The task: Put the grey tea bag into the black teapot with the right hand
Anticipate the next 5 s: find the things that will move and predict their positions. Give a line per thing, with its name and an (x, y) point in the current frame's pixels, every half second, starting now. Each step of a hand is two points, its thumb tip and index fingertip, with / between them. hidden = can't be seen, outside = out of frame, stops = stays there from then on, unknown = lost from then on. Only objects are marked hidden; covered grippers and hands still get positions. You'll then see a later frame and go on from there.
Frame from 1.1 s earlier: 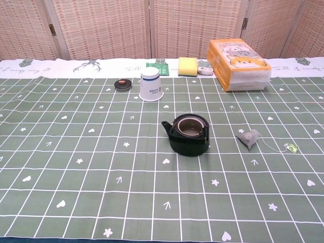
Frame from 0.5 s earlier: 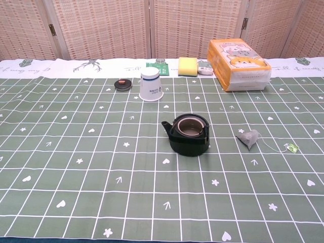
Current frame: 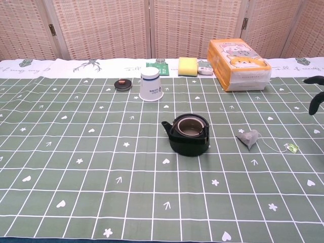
grey tea bag: (249, 138) (249, 138) (249, 138) (249, 138) (249, 138) (249, 138) (249, 138) (249, 138) (249, 138) (256, 137) (295, 130)
right robot hand: (323, 129)/(311, 113) (313, 145)/(299, 132) (299, 150)/(287, 138) (297, 152)/(286, 142) (296, 153)/(287, 145) (296, 153)/(292, 147) (298, 152)/(297, 148) (299, 152)/(302, 148) (298, 147)/(303, 143) (295, 123)/(301, 119) (288, 70)/(295, 66)

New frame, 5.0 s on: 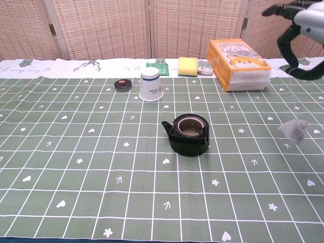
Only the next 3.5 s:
grey tea bag: (295, 130) (209, 81) (181, 94) (181, 109) (184, 117) (189, 129) (190, 132) (190, 132)
right robot hand: (288, 70)/(295, 66) (255, 23)/(263, 17) (210, 47)/(215, 43) (190, 60)/(194, 56) (195, 72)/(199, 69) (207, 100)/(211, 96) (223, 114)/(226, 110) (239, 128)/(218, 98)

